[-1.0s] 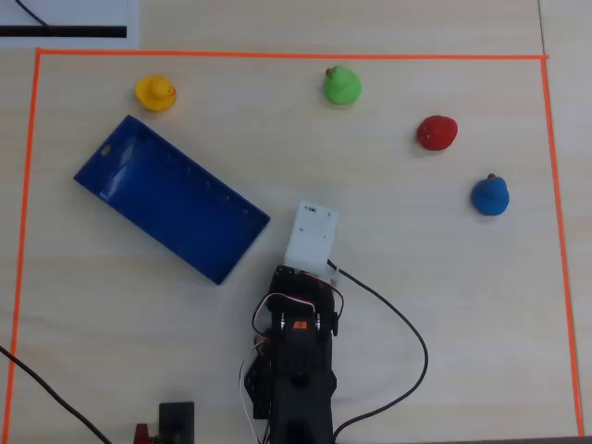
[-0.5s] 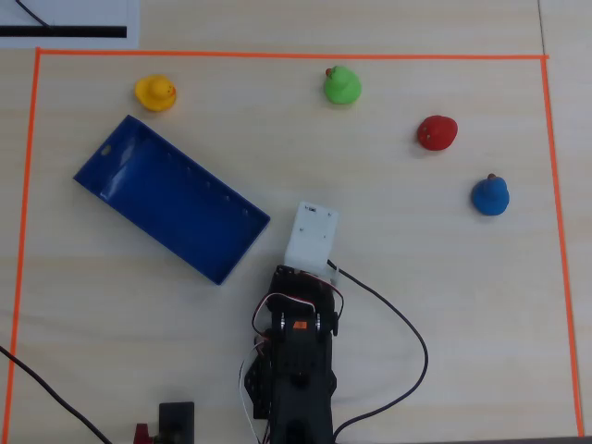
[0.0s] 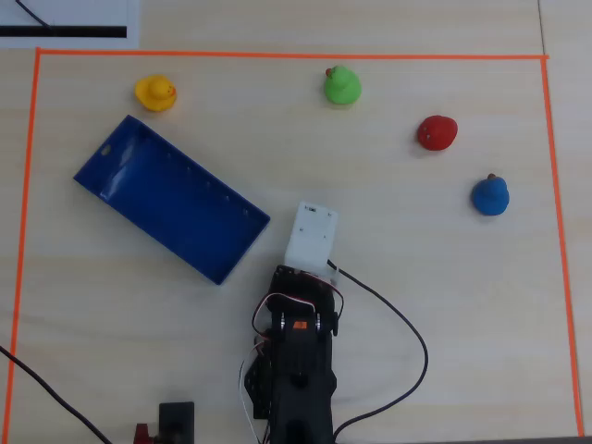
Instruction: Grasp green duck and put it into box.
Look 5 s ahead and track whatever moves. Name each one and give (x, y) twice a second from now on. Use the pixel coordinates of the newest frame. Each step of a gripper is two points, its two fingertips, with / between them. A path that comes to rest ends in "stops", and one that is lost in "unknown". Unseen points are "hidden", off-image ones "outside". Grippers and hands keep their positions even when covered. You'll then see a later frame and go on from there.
gripper: (298, 277)/(295, 276) (298, 277)/(295, 276) (298, 277)/(295, 276) (298, 277)/(295, 276) (298, 276)/(280, 271) (299, 280)/(298, 280) (362, 142)/(320, 118) (374, 77)/(331, 62) (349, 57)/(307, 48) (357, 68)/(319, 59) (355, 71)/(345, 68)

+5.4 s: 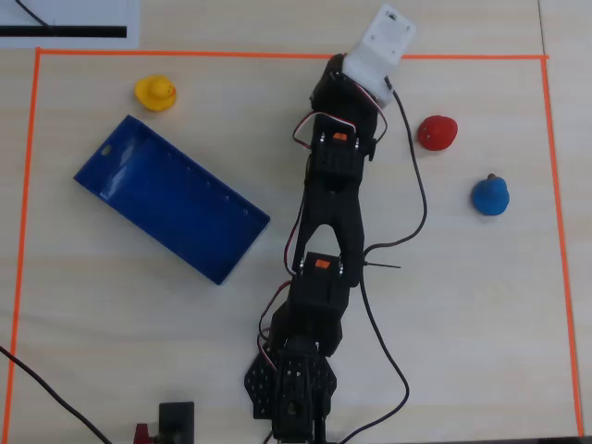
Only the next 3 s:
gripper: (350, 63)/(345, 60) (200, 176)/(194, 174) (172, 200)/(161, 196) (223, 162)/(202, 156) (282, 134)/(282, 134) (283, 192)/(283, 192) (289, 226)/(289, 226)

